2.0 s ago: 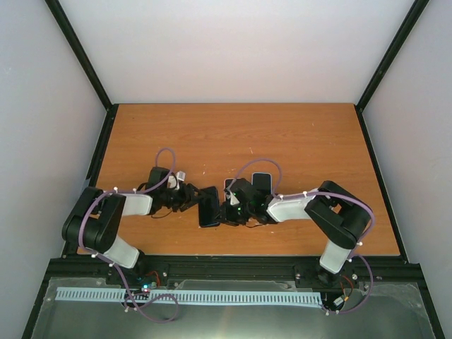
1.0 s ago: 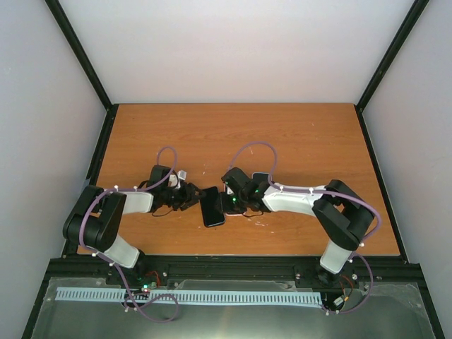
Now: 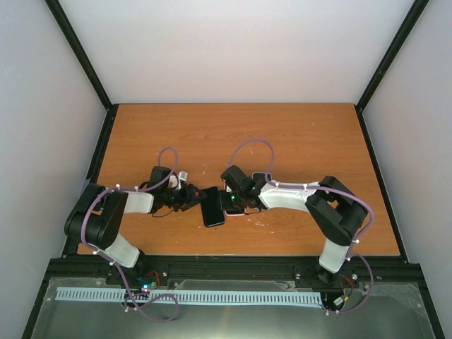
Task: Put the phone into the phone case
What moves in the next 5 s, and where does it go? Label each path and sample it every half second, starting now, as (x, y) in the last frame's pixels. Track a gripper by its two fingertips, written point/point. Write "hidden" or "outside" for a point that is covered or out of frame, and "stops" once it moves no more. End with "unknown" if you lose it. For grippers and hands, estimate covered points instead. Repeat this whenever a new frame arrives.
blue phone with black screen: (213, 206) (213, 206) (212, 207) (211, 208) (211, 208) (209, 210) (213, 214) (214, 215) stops
black phone case: (213, 207) (213, 207) (212, 208) (211, 208) (211, 209) (209, 211) (213, 215) (214, 216) stops
robot's left gripper: (200, 201)/(206, 195) (201, 201)/(207, 196) (201, 202)/(206, 197) (200, 205)/(207, 199) (202, 205)/(207, 201) (202, 206)/(207, 201) (202, 212)/(208, 206) (203, 214)/(208, 208) (208, 218)/(213, 213) stops
robot's right gripper: (217, 204)/(221, 204) (218, 204)/(220, 204) (217, 203)/(220, 203) (212, 205)/(221, 206) (212, 205)/(221, 207) (211, 207)/(219, 210) (203, 196)/(208, 200) (214, 200)/(220, 203) (218, 216)/(226, 218) (224, 215)/(232, 217) (219, 218)/(227, 220)

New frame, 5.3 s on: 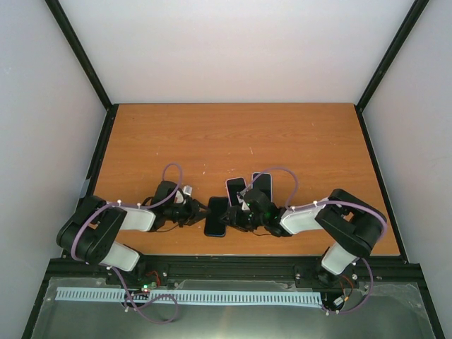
blue phone with black screen: (216, 216) (213, 213) (212, 212) (220, 215) (222, 213) (225, 208) (226, 203) (225, 204) (227, 203) (228, 200) (228, 199)
black phone case: (216, 217) (213, 214) (213, 213) (219, 216) (221, 213) (225, 209) (226, 204) (225, 205) (227, 204) (228, 200) (228, 199)
robot's left gripper: (207, 215)/(211, 211) (205, 212)/(209, 208) (206, 217)/(210, 212) (212, 220)/(216, 215) (213, 220)/(217, 215) (213, 220)/(219, 214) (218, 199)/(224, 195) (221, 200)/(221, 200) (223, 199)/(223, 198) (223, 193)/(224, 193) (222, 193)/(222, 192)
robot's right gripper: (218, 219)/(225, 222) (209, 214)/(215, 219) (209, 209)/(214, 214) (218, 212)/(222, 215) (222, 212)/(226, 215) (227, 212)/(229, 213) (230, 202)/(232, 202) (230, 203)/(231, 203) (229, 210)/(235, 210) (232, 215)/(233, 216) (233, 216)/(234, 216)

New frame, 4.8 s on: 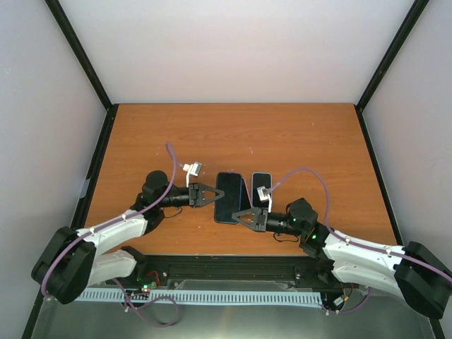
blue phone with black screen: (228, 198) (228, 200) (227, 202) (227, 207) (225, 214) (225, 215) (226, 212) (226, 211) (226, 214) (225, 211) (227, 207)
black phone case: (228, 198) (228, 201) (227, 202) (227, 207) (225, 214) (225, 215) (226, 212) (226, 212) (226, 215) (225, 212) (227, 208)
robot's left gripper: (223, 193)/(224, 193) (221, 192)/(221, 192) (221, 190)/(221, 190) (221, 194)/(221, 194) (220, 202)/(220, 202) (220, 200)/(220, 201) (221, 200)/(221, 200) (220, 193)/(221, 194) (220, 187)/(220, 187) (215, 181)/(220, 185) (216, 193)/(221, 196)
robot's right gripper: (233, 215)/(233, 215) (234, 218)/(234, 218) (234, 221)/(234, 220) (236, 213)/(239, 210) (234, 197)/(240, 195) (238, 196)/(239, 195) (233, 201)/(236, 199) (233, 210)/(234, 209) (233, 213)/(233, 213) (232, 210)/(233, 210) (234, 205)/(234, 205)

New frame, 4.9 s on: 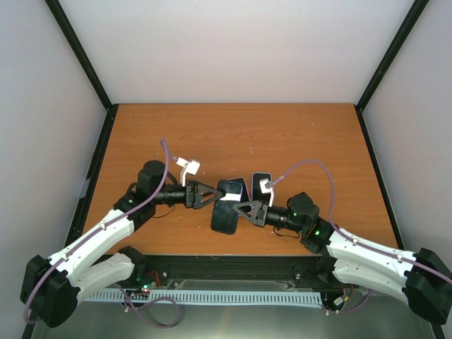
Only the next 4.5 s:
blue phone with black screen: (227, 207) (227, 208) (227, 211) (226, 210) (213, 199) (205, 193) (202, 193) stops
black phone case: (227, 208) (227, 208) (227, 211) (226, 211) (213, 200) (205, 193) (202, 193) stops
robot's left gripper: (214, 190)/(221, 194) (220, 198)/(221, 199) (221, 202)/(221, 203) (221, 202)/(222, 202) (204, 193)/(205, 193) (194, 185)/(196, 184) (189, 190)/(197, 183) (178, 184)/(194, 174) (170, 166)/(186, 164) (171, 166)/(186, 167)
robot's right gripper: (234, 206)/(234, 206) (233, 204)/(235, 203) (237, 188)/(240, 188) (239, 190)/(242, 189) (243, 190)/(260, 188) (248, 192)/(266, 192) (250, 192)/(268, 193) (256, 190)/(277, 192) (264, 178)/(288, 181) (270, 176)/(294, 179)

